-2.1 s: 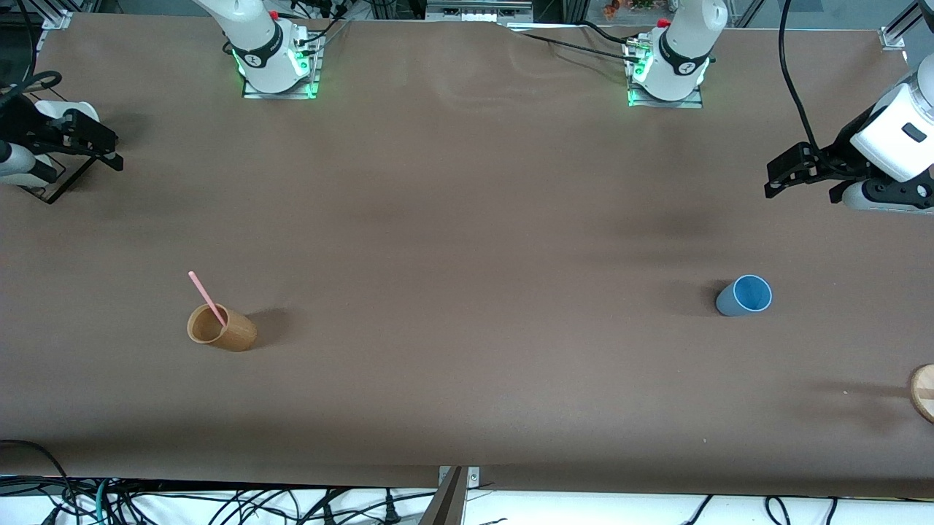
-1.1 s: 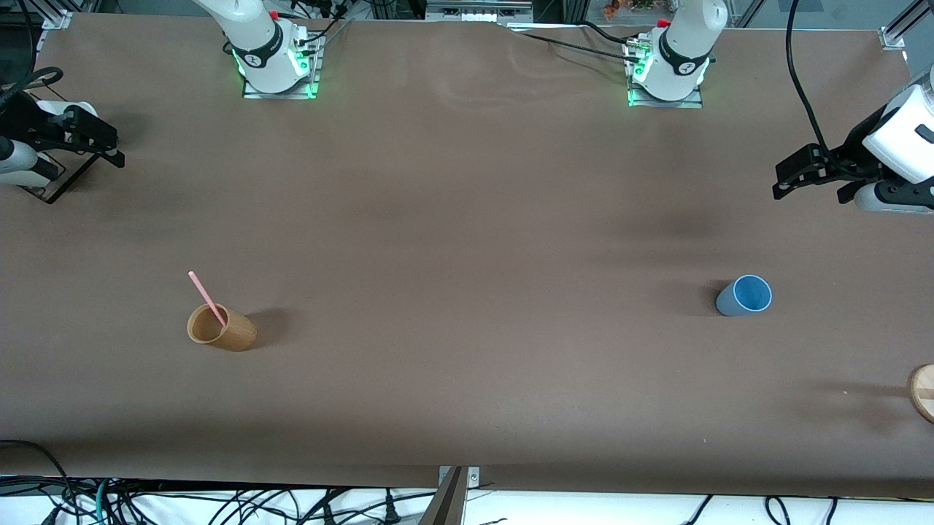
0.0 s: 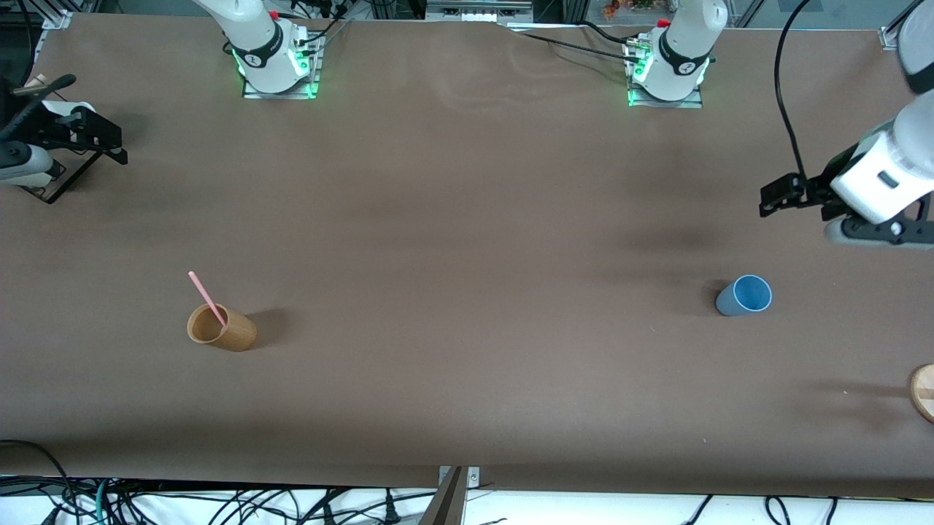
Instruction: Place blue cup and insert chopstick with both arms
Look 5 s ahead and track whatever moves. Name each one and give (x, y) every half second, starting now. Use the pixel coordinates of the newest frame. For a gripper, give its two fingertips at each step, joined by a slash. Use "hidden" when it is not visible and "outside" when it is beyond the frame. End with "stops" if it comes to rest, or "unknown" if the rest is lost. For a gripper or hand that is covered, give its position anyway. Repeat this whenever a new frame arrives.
blue cup: (744, 295) (744, 295) (744, 295) (744, 295) (744, 293) (743, 291) (742, 289) (722, 291) (603, 273) hidden hidden
pink chopstick: (213, 305) (213, 305) (213, 305) (213, 305) (213, 305) (213, 305) (213, 305) (213, 306) (204, 292) (176, 259) (177, 241)
robot's left gripper: (763, 211)/(820, 215) (760, 250)/(814, 254) (781, 264)/(830, 273) (763, 268)/(806, 275) (753, 279)/(795, 285) (747, 284)/(787, 289) (753, 288)/(770, 290) (755, 291)/(758, 291) (628, 284)/(630, 285) (493, 248)/(495, 249) (477, 248)/(480, 248)
robot's right gripper: (61, 171)/(123, 160) (70, 172)/(132, 160) (74, 180)/(135, 167) (110, 226)/(165, 214) (149, 290)/(197, 280) (171, 302)/(214, 293) (192, 296)/(216, 291) (202, 294)/(207, 293) (193, 276)/(197, 275) (155, 242)/(160, 241) (156, 223)/(161, 222)

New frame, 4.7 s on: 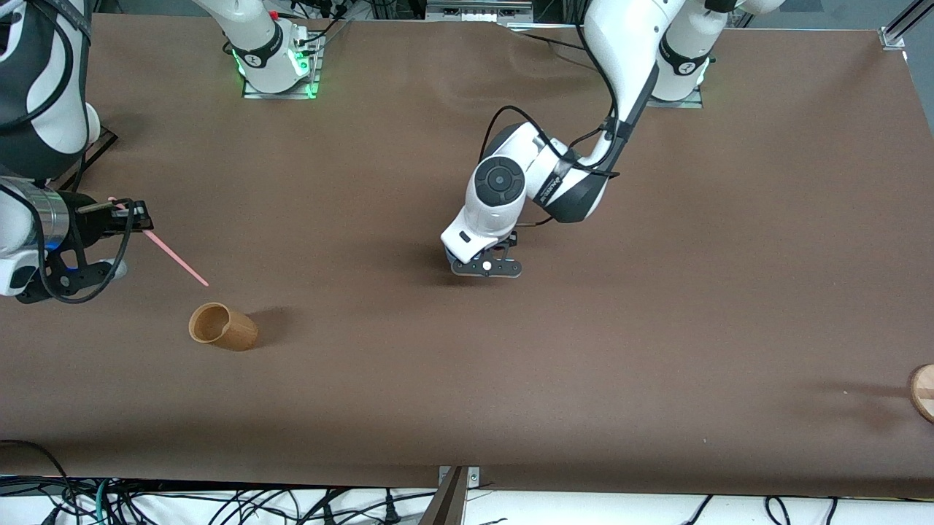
pink chopstick: (161, 242) (195, 240) (267, 237) (353, 233) (443, 217) (471, 226) (473, 229) stops
robot's left gripper: (479, 247)/(482, 247) (475, 250)/(483, 250) (455, 240)/(492, 240) (540, 276)/(590, 281) (724, 269)/(777, 268) (807, 244)/(868, 253) (783, 214)/(841, 234) (780, 218)/(839, 230) (788, 204)/(846, 213) (776, 202)/(833, 210) (776, 203)/(833, 211)
robot's right gripper: (144, 225)/(149, 224) (178, 224)/(183, 223) (247, 218)/(252, 217) (345, 213)/(350, 214) (442, 191)/(447, 192) (474, 192)/(479, 194) (472, 195)/(484, 200) (399, 206)/(442, 224) (189, 202)/(242, 207) (82, 175)/(142, 167) (80, 176)/(141, 168)

